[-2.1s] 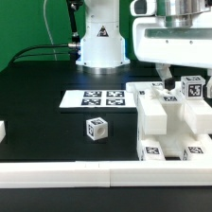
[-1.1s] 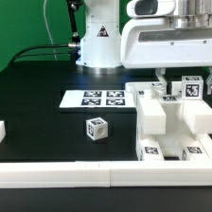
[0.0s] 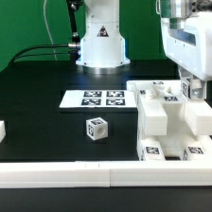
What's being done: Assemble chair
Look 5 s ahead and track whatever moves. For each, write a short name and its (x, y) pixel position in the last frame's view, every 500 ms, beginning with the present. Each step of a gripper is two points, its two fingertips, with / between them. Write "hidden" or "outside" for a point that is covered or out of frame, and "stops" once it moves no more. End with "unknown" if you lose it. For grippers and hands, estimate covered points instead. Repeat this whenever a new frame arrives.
gripper: (190, 92)/(196, 96) (181, 90)/(207, 99) (174, 91)/outside (185, 90)/(203, 91) (185, 89)/(198, 93) (188, 88)/(193, 93) (191, 88)/(191, 93) (182, 85)/(204, 94) (175, 88)/outside (181, 89)/(204, 90) (184, 89)/(197, 92)

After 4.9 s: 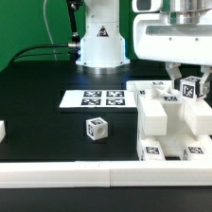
gripper: (184, 89)/(199, 92) (188, 87)/(193, 92) (189, 86)/(189, 91) (189, 85)/(190, 95) (168, 71)/(174, 79) (167, 73)/(174, 81) (133, 69)/(138, 74) (107, 90)/(103, 96) (100, 105)/(95, 112) (93, 108)/(76, 111) (99, 104)/(73, 101)

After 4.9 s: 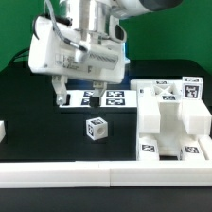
gripper: (93, 106)/(68, 105) (100, 107)/(77, 105) (85, 114)/(73, 118) (93, 110)/(84, 112) (77, 108)/(83, 109) (69, 108)/(84, 110) (68, 109)/(78, 111) (78, 122)/(97, 128) (76, 123)/(93, 128) (89, 126)/(106, 133) (93, 128)/(101, 132)

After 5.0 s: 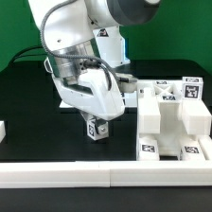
white tagged cube nut: (98, 129) (81, 125) (73, 120) (69, 118) (64, 118) (63, 117) (65, 117) stops
gripper: (93, 128)/(101, 132) (73, 123)/(85, 123) (64, 124)/(79, 122) (63, 121)/(75, 116) (62, 121)/(68, 116) (57, 121)/(61, 115) (64, 120)/(68, 115) (59, 122)/(78, 111) (54, 119)/(83, 112) (49, 116)/(81, 118) (50, 114)/(83, 115)

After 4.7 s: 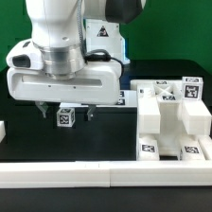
white tagged cube nut: (66, 117) (66, 117) (66, 117) (66, 117) hidden hidden hidden (75, 79) (101, 64) (121, 59) (137, 70)
gripper: (51, 117)/(84, 119) (46, 112)/(79, 113) (47, 110)/(79, 111) (45, 116)/(76, 117) (47, 116)/(75, 120) (55, 116)/(68, 118) (60, 82)/(76, 83) (66, 79)/(83, 79) (102, 49)/(121, 49) (108, 54)/(126, 54) (133, 68)/(151, 68)

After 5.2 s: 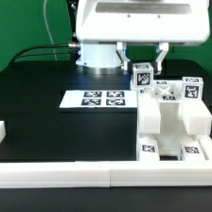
white tagged cube nut: (143, 75) (148, 75) (152, 75) (152, 77) (150, 82) (149, 85) stops
gripper: (133, 72)/(151, 72) (142, 77)/(160, 77) (141, 77)/(159, 78) (143, 74)/(161, 74) (139, 81)/(156, 81) (141, 82)/(158, 82) (132, 82)/(166, 83) (123, 71)/(165, 71) (130, 76)/(174, 74) (129, 81)/(171, 80) (142, 81)/(160, 82)

